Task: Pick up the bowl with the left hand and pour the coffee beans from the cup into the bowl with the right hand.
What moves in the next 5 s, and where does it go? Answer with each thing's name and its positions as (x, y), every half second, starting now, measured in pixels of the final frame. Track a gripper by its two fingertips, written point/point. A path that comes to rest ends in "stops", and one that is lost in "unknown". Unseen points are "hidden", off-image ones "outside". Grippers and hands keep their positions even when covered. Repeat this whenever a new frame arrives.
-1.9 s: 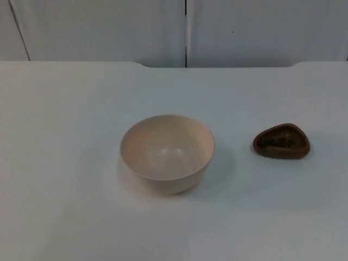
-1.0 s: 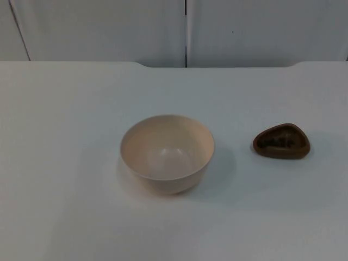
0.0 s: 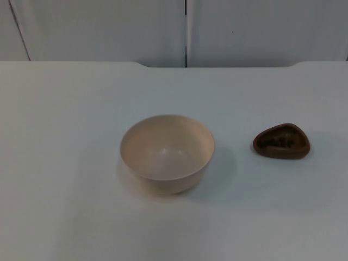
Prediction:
robot's left gripper: outside outside outside outside/(20, 16) (36, 55)/(91, 47) (60, 77)/(111, 70) (75, 119)/(124, 117) (93, 140)/(140, 137) (95, 150)/(141, 146) (98, 150)/(138, 146) (99, 156)/(138, 150)

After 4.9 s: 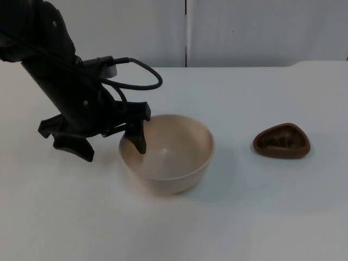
beige bowl: (167, 153) (164, 152) (163, 147) (161, 138) (160, 123) (169, 140) (171, 132) (170, 132) (169, 134) (167, 142) (165, 149)
robot's left gripper: (98, 156)/(138, 150) (115, 152)/(127, 150) (123, 149)/(124, 149) (124, 133)/(124, 133) (114, 121)/(115, 121) (128, 129)/(129, 129) (127, 115)/(128, 115) (127, 115)/(127, 115) (127, 115)/(128, 115) (125, 132)/(125, 132) (123, 131)/(124, 131)

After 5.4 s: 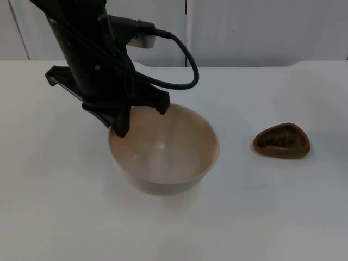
robot's right gripper: outside (335, 34)/outside (309, 84)/outside (293, 117)/(337, 113) (288, 135)/(330, 130) (291, 141)/(329, 136) (291, 139)/(330, 134) (286, 141)/(324, 136) (286, 141)/(314, 139) (291, 139)/(309, 137) (293, 139)/(306, 137)

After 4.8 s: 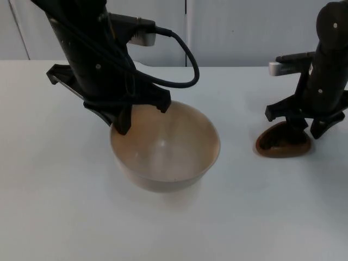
beige bowl: (165, 146) (165, 146) (165, 146) (165, 146) (165, 146) (164, 146) (164, 146) (164, 145) (164, 140) stops
small brown cup: (284, 140) (284, 136) (287, 116) (307, 69) (330, 36) (322, 43) (285, 41) (262, 40) (249, 50) (240, 57) (235, 45)
coffee beans: (277, 142) (276, 136) (278, 118) (296, 72) (315, 39) (306, 48) (265, 49) (239, 50) (228, 61) (222, 69) (217, 57)
robot's right gripper: (291, 140)/(309, 136) (296, 138)/(302, 137) (300, 113)/(306, 112) (326, 62)/(332, 60) outside (338, 42)/(345, 41) (298, 55)/(304, 52) (271, 33)/(278, 30) (266, 40)/(272, 37) (252, 45)/(258, 40) (246, 27)/(252, 22)

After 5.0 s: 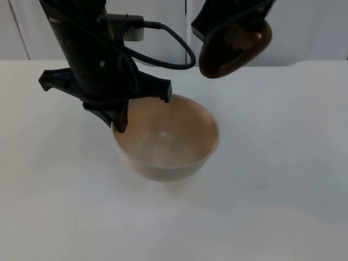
small brown cup: (234, 44) (229, 26) (225, 17) (222, 12) (219, 8) (217, 5) (216, 2) (216, 3) (216, 3) (216, 3) (213, 10)
coffee beans: (217, 57) (213, 39) (209, 32) (206, 30) (203, 29) (202, 28) (203, 27) (202, 29) (175, 131) (164, 156) (165, 156)
robot's right gripper: (246, 27)/(252, 21) (238, 2)/outside outside outside outside outside outside outside outside outside outside

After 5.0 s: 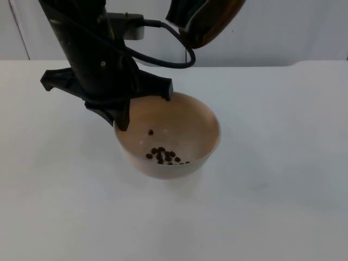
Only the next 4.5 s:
beige bowl: (167, 135) (167, 135) (167, 135) (167, 135) (151, 136) (132, 140) (120, 161) (117, 164) (115, 162) (113, 162)
small brown cup: (213, 10) (235, 20) (241, 22) (256, 20) (281, 44) (305, 75) (319, 115) (316, 136) (309, 154) (305, 165)
coffee beans: (165, 156) (166, 156) (166, 156) (165, 156) (149, 156) (132, 161) (123, 182) (122, 185) (120, 183) (117, 183)
robot's left gripper: (124, 124)/(124, 124) (124, 124)/(125, 124) (124, 124)/(125, 124) (124, 124)/(124, 124) (118, 123)/(119, 123) (87, 135)/(88, 135) (74, 163)/(74, 163) (76, 160)/(76, 160) (72, 158)/(73, 158) (69, 156)/(70, 156)
robot's right gripper: outside outside (258, 7)/(265, 3) (273, 15)/(279, 13) (292, 12)/(299, 10) (321, 72)/(328, 70) (340, 115)/(347, 114) (335, 126)/(341, 125) (325, 152)/(331, 151) (320, 167)/(326, 167)

